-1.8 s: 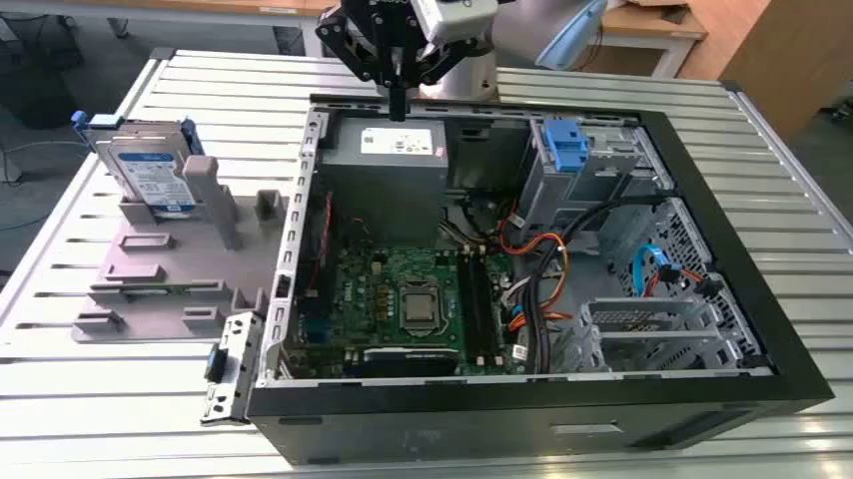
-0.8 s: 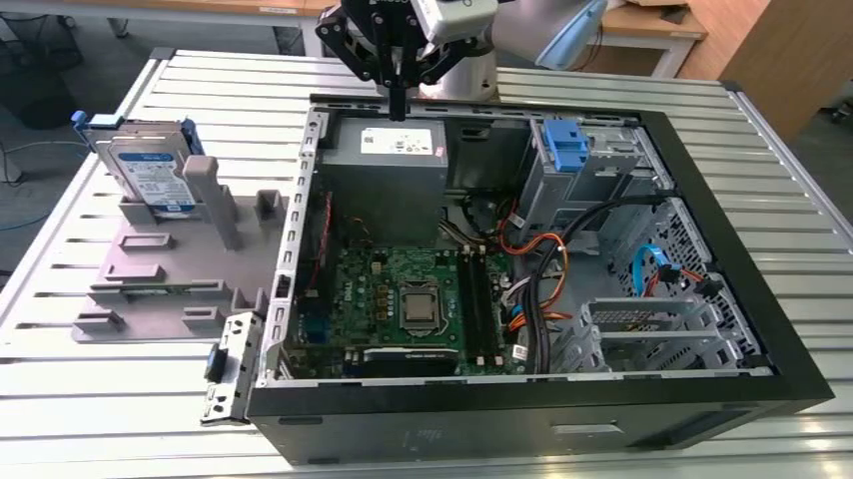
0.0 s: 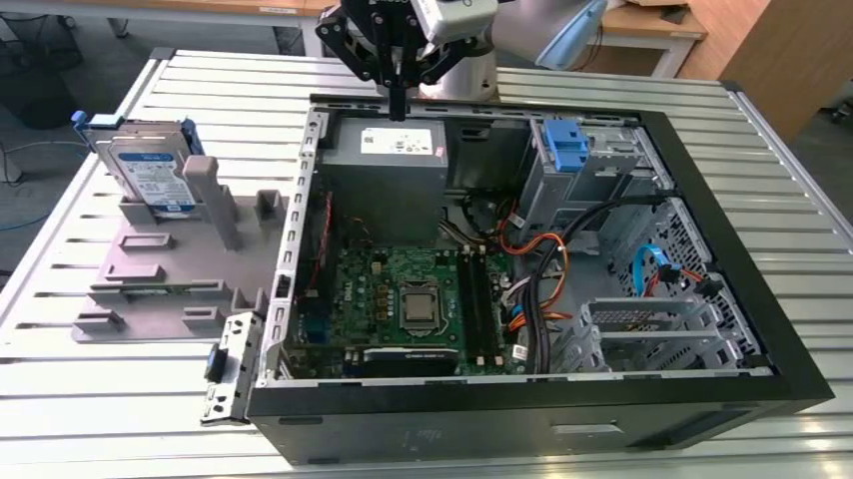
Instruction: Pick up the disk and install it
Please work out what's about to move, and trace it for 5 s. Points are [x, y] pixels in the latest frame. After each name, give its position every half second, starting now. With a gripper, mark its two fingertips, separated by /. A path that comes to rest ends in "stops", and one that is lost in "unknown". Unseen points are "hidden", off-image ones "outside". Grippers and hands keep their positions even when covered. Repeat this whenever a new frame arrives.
black robot gripper: [393, 120]/[403, 120] [389, 120]/[399, 120] [382, 120]/[392, 120] [377, 120]/[386, 120] [372, 120]/[381, 120] [367, 120]/[376, 120] [362, 120]/[371, 120] [357, 120]/[367, 120] stops

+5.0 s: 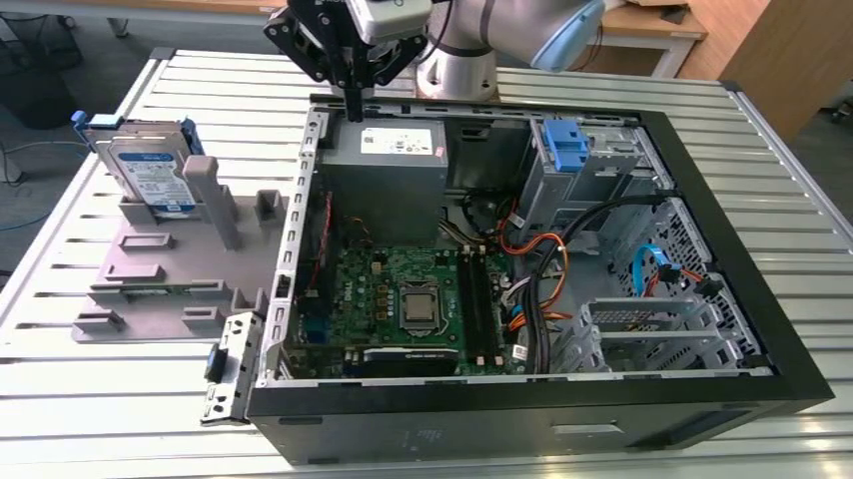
black robot gripper: [350, 120]/[360, 120] [349, 120]/[358, 120] [346, 120]/[355, 120] [343, 120]/[352, 120] [340, 120]/[349, 120] [337, 120]/[346, 120] [334, 120]/[343, 120] stops

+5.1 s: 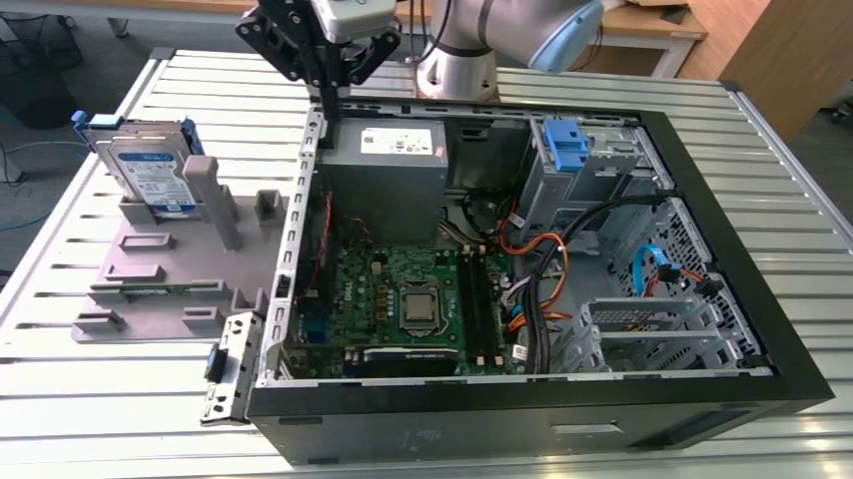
black robot gripper: [328, 120]/[337, 120] [326, 120]/[335, 120] [323, 120]/[332, 120] [321, 120]/[331, 120] [321, 120]/[331, 120] [317, 120]/[326, 120] [309, 120]/[319, 120] [301, 120]/[312, 120] [295, 120]/[306, 120] stops

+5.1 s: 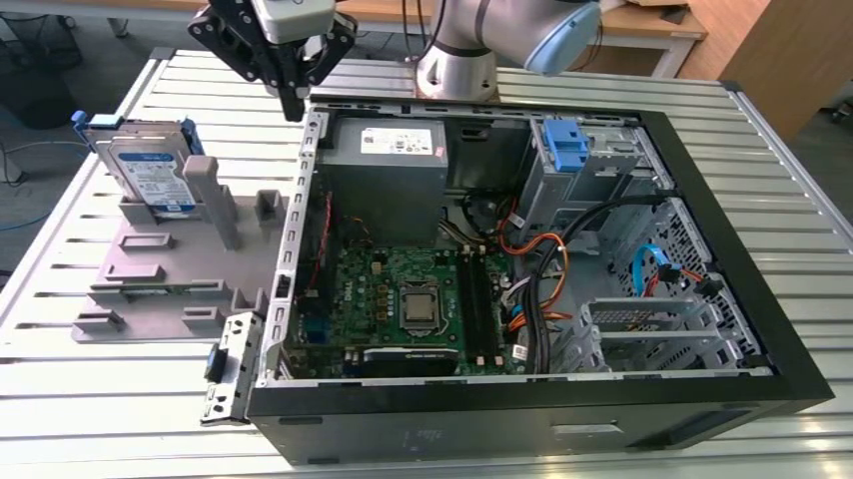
black robot gripper: [289, 120]/[300, 120] [288, 120]/[297, 120] [285, 120]/[296, 120] [283, 120]/[294, 120] [274, 120]/[284, 120] [263, 120]/[273, 120] [249, 122]/[260, 122] [224, 122]/[235, 122] [192, 122]/[201, 122] [180, 120]/[190, 120] [168, 117]/[178, 117]

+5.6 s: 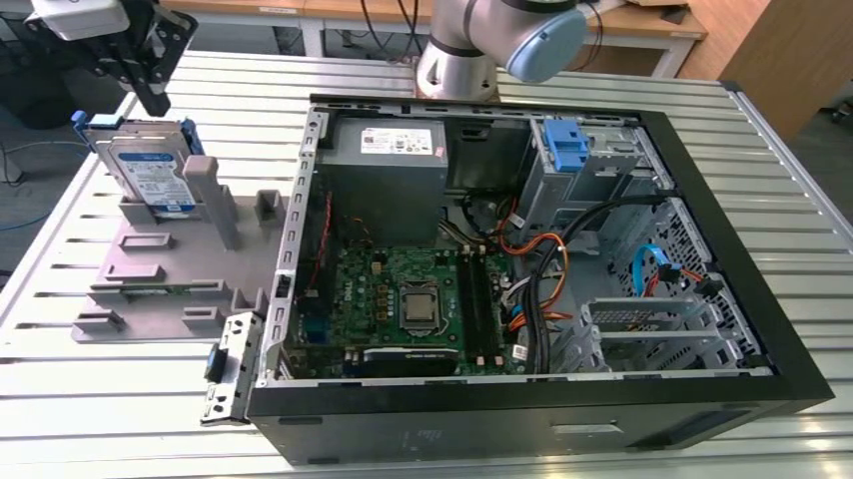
black robot gripper: [153, 114]/[164, 114] [151, 114]/[162, 114] [149, 114]/[159, 114] [146, 113]/[157, 113] [144, 113]/[155, 113] [138, 112]/[149, 112] [132, 110]/[143, 110] [126, 108]/[137, 108] stops

